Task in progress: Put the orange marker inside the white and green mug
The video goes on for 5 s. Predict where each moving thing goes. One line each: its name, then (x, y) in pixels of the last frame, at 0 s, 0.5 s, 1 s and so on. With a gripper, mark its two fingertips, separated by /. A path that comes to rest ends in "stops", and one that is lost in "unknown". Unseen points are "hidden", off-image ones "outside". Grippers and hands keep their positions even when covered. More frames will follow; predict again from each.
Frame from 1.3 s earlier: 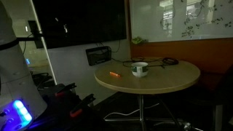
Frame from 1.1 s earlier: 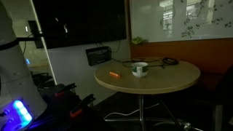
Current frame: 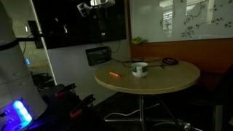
orange marker: (115, 74) (115, 74) (115, 74) (115, 74) (115, 74) (115, 74) (115, 74) (116, 73) (121, 67) (132, 57) (141, 55)
gripper: (105, 40)/(103, 40) (106, 54)/(109, 51) (107, 58)/(112, 56) (107, 57)/(111, 55) (107, 62)/(114, 59) (111, 70)/(118, 68) (113, 74)/(119, 72) (116, 74)/(118, 74) (121, 67)/(122, 67) (133, 57)/(134, 56) (142, 54)/(143, 53)

